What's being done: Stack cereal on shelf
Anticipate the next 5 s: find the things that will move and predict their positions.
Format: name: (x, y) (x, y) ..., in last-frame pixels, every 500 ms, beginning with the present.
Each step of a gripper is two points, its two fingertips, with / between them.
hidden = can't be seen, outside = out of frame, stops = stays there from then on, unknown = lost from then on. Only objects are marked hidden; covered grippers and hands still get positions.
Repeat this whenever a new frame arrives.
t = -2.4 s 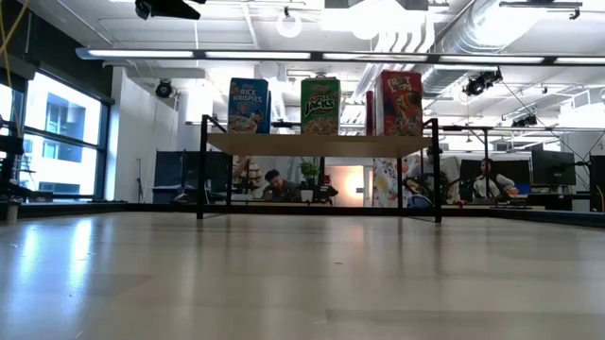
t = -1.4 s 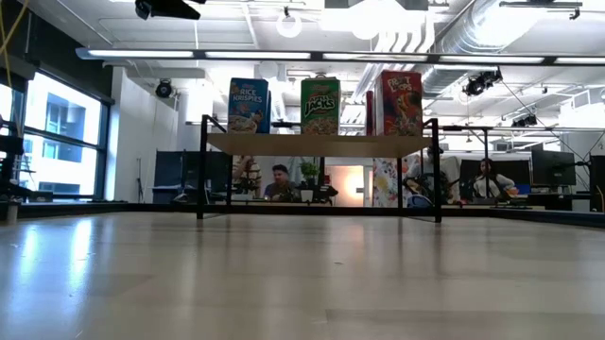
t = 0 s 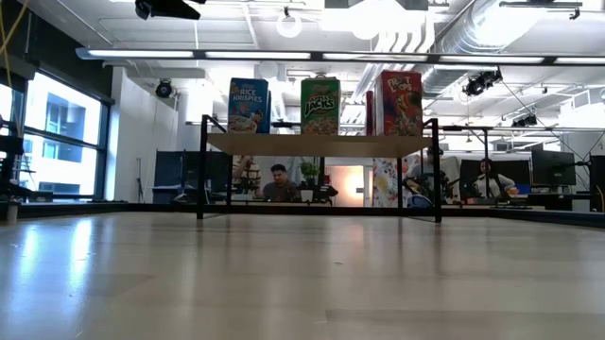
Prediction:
green Apple Jacks cereal box: hidden hidden (416, 94) (391, 137) (387, 169) (389, 175) stops
robot's right gripper: outside (512, 5)/(510, 32) (413, 57)/(411, 71) (388, 116)/(384, 118) (379, 142)/(374, 143) (382, 153)/(376, 155) (383, 138)/(374, 143) (370, 38)/(368, 50) outside outside/(442, 2) outside/(455, 14)

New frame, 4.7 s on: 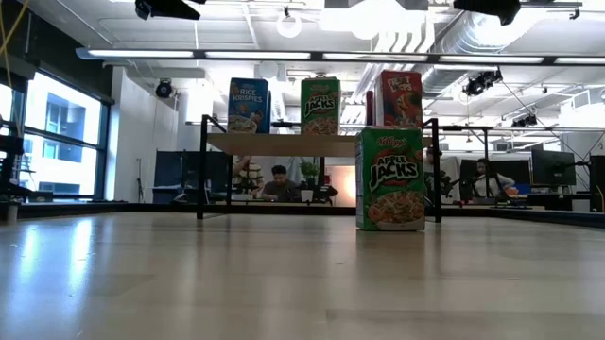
robot's left gripper: (201, 17)/(206, 3) (201, 17)/(206, 3) (202, 15)/(207, 1) (205, 8)/outside outside outside (323, 33)/(330, 17) (347, 63)/(355, 47) (361, 99)/(371, 81) (369, 128)/(380, 112) (371, 143)/(383, 133)
robot's right gripper: outside/(451, 6) outside/(454, 17) (456, 1)/(454, 23) stops

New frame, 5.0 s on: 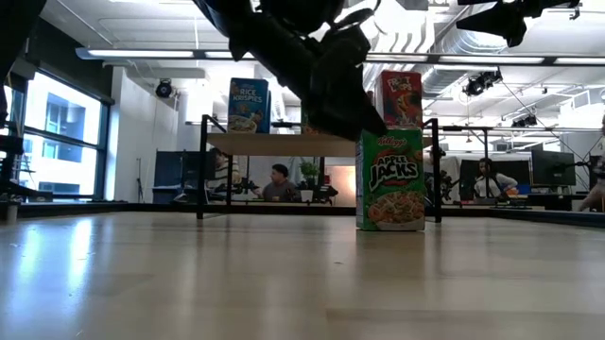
green Apple Jacks cereal box: (390, 178) (374, 154) (358, 129) (342, 105) (318, 69) (312, 66) (316, 73) (318, 82) (321, 92) (323, 97) (324, 101)
robot's left gripper: (372, 142)/(383, 133) (375, 144)/(382, 139) (369, 135)/(374, 130) (328, 81)/(331, 73) (302, 49)/(304, 42) (299, 37)/(300, 31) (309, 58)/(309, 53) (312, 71)/(312, 68) (313, 72)/(313, 69) (316, 78)/(316, 75) (314, 80)/(314, 76)

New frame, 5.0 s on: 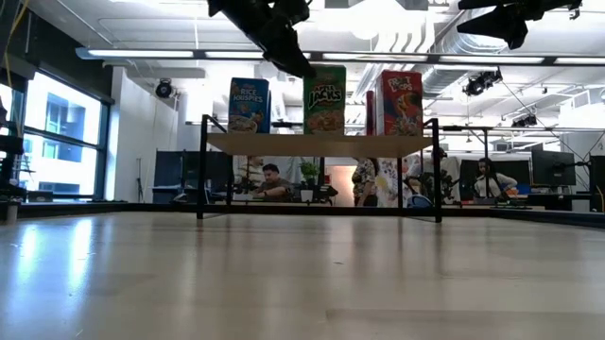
robot's left gripper: (314, 80)/(314, 76) (312, 80)/(314, 77) (303, 74)/(305, 71) (273, 68)/(273, 62) (213, 49)/(208, 34) (151, 50)/(140, 29) (75, 19)/outside outside outside outside outside

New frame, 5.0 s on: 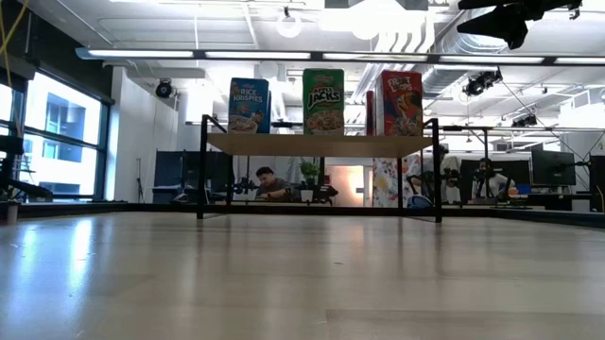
blue Rice Krispies cereal box: hidden hidden hidden (8, 59) (121, 54) (205, 56) (241, 82) (246, 91) (245, 95) stops
robot's left gripper: outside outside outside outside (133, 47)/(115, 37) (209, 48)/(201, 43) (243, 73)/(239, 70) (250, 86)/(247, 84) (247, 88)/(244, 86) stops

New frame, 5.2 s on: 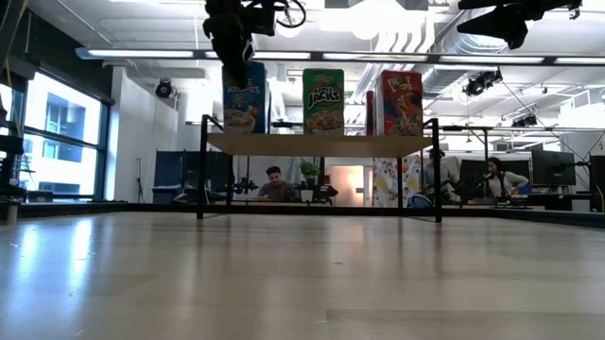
robot's left gripper: (245, 91)/(243, 89) (245, 93)/(240, 91) (248, 86)/(244, 84) (245, 63)/(242, 60) (217, 8)/outside outside (142, 16)/outside (141, 21)/(116, 4) (163, 54)/(145, 36) (172, 86)/(169, 74) (173, 103)/(174, 95)

